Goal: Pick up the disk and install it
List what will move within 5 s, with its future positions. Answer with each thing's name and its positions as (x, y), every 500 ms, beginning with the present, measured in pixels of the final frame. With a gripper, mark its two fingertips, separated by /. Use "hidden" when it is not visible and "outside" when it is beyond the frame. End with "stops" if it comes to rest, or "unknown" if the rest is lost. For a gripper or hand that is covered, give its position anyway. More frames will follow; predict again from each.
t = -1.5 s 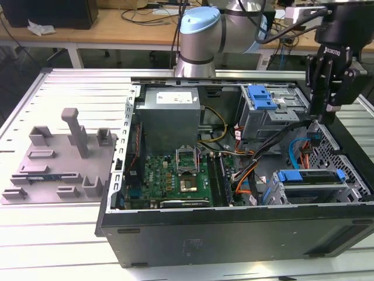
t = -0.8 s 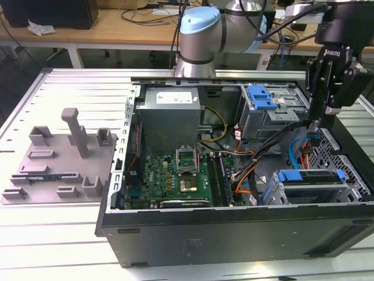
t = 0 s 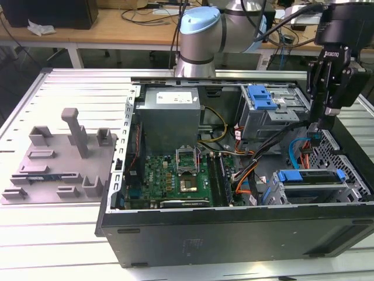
gripper: (315, 122)/(325, 128) (317, 121)/(327, 126) (314, 125)/(324, 130) (312, 129)/(322, 135) (312, 132)/(321, 137) (314, 133)/(321, 137) (314, 132)/(321, 135) (312, 133)/(318, 135) stops

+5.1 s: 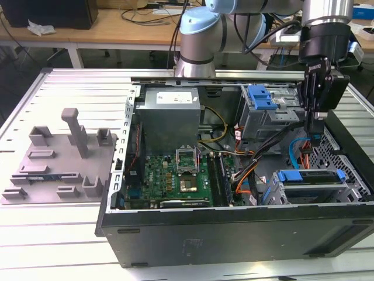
black SATA power connector: (313, 135) (312, 135) (312, 136) (312, 136) (312, 136) (312, 136) (312, 136) (314, 138) (316, 141) (320, 145) (322, 151)
gripper: (313, 132)/(317, 133) (313, 132)/(317, 133) (313, 132)/(317, 133) (312, 132)/(317, 134) (313, 133)/(315, 134) (313, 133)/(315, 134) (314, 135)/(315, 135) (315, 134)/(317, 135) (317, 137)/(319, 138) (322, 142)/(324, 143) (326, 146)/(328, 148)

